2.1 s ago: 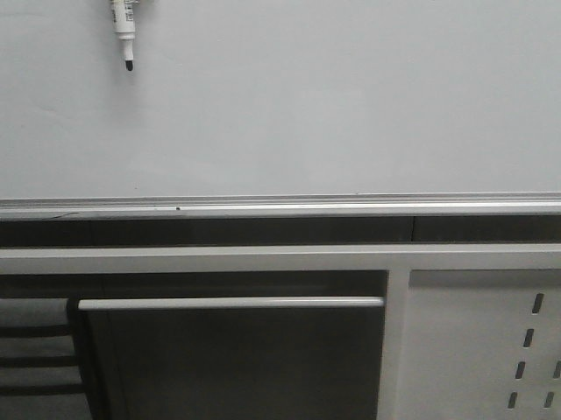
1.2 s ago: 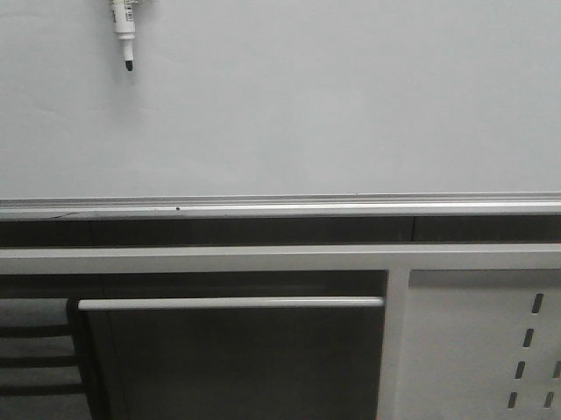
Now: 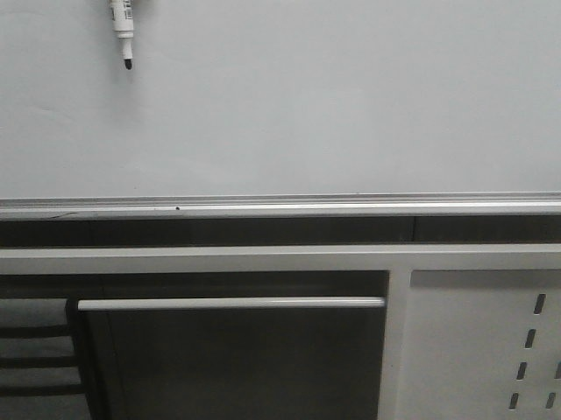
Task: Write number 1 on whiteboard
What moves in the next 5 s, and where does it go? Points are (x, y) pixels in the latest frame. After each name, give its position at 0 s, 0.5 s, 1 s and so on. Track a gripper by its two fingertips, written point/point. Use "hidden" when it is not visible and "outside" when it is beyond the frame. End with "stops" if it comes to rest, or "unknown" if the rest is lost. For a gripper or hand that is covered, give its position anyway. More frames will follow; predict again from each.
white marker with red magnet: (124, 23) (124, 23) (126, 23) (126, 23) (126, 23) (126, 23) (131, 23) (191, 30) (374, 87) (439, 113) (433, 112)
black robot gripper: outside outside outside outside outside (75, 2)/(70, 0) outside outside (390, 70)/(374, 59) (456, 126)/(439, 110) (464, 86)/(444, 73)

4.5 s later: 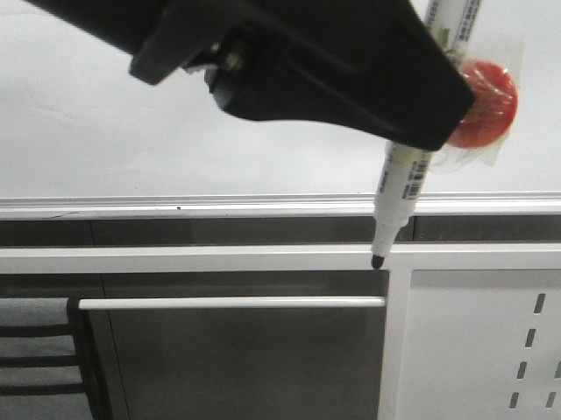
white marker with red magnet: (438, 112) (433, 112) (428, 112) (429, 35) (428, 8) (409, 11) (366, 8) (355, 11) (358, 36) (320, 42) (268, 34)
black robot gripper: (456, 124)/(438, 108) (464, 83)/(444, 71) (472, 42)/(451, 33) outside outside outside outside outside outside outside outside

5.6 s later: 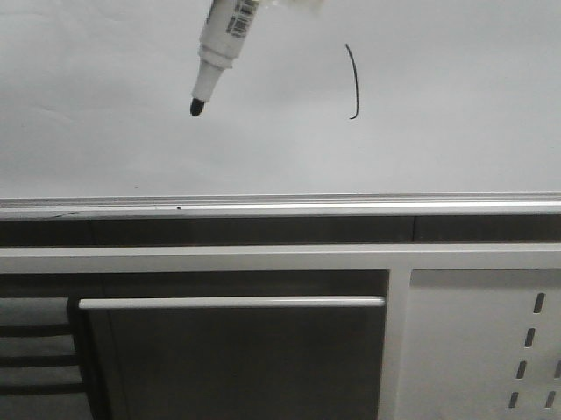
white marker with red magnet: (227, 41) (211, 40) (161, 27) (122, 19) (125, 22) (126, 22) (165, 25) stops
black robot gripper: outside outside outside outside outside outside (165, 0)/(156, 0) (165, 0)/(155, 0) (149, 0)/(139, 0) outside outside

